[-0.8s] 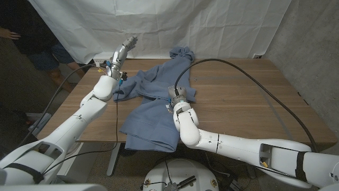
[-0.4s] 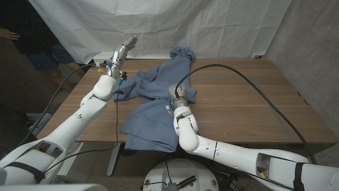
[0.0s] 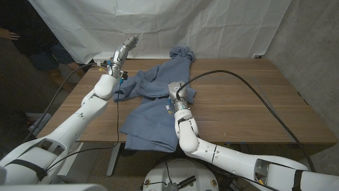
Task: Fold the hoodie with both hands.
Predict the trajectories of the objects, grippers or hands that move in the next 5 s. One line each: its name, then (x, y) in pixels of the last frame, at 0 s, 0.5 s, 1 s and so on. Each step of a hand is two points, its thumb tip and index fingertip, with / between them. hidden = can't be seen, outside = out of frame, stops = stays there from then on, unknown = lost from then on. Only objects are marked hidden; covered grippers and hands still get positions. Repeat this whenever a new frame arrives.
left robot hand: (136, 46)/(138, 37) (136, 45)/(138, 36) (134, 45)/(136, 35) (131, 44)/(132, 34) (129, 43)/(129, 33) (128, 45)/(128, 34) (126, 46)/(125, 36) (121, 45)/(119, 34) (99, 42)/(97, 31) (80, 45)/(78, 33) (72, 48)/(70, 35)
right robot hand: (171, 91)/(174, 88) (166, 86)/(169, 81) (160, 79)/(162, 73) (153, 73)/(154, 68) (147, 70)/(148, 65) (138, 65)/(140, 60) (124, 62)/(127, 58) (114, 71)/(117, 67) stops

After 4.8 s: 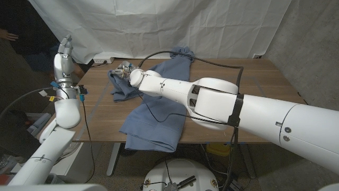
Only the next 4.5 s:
left robot hand: (72, 47)/(70, 35) (73, 48)/(70, 36) (73, 49)/(70, 37) (76, 49)/(73, 37) (80, 49)/(77, 37) (82, 49)/(80, 37) (84, 49)/(82, 38) (87, 51)/(85, 39) (89, 52)/(87, 41) (91, 54)/(90, 43)
right robot hand: (112, 73)/(116, 70) (115, 72)/(114, 68) (119, 72)/(111, 66) (121, 68)/(112, 62) (123, 63)/(114, 57) (126, 63)/(116, 50) (131, 59)/(122, 41) (138, 54)/(132, 37) (148, 51)/(144, 34) (158, 49)/(157, 32)
human hand: (6, 30)/(18, 36) (6, 30)/(18, 36) (6, 30)/(18, 37) (6, 30)/(18, 37) (6, 31)/(18, 37) (5, 31)/(17, 37) (7, 30)/(19, 36) (13, 37)/(23, 43) (21, 49)/(26, 54) (29, 61)/(29, 66)

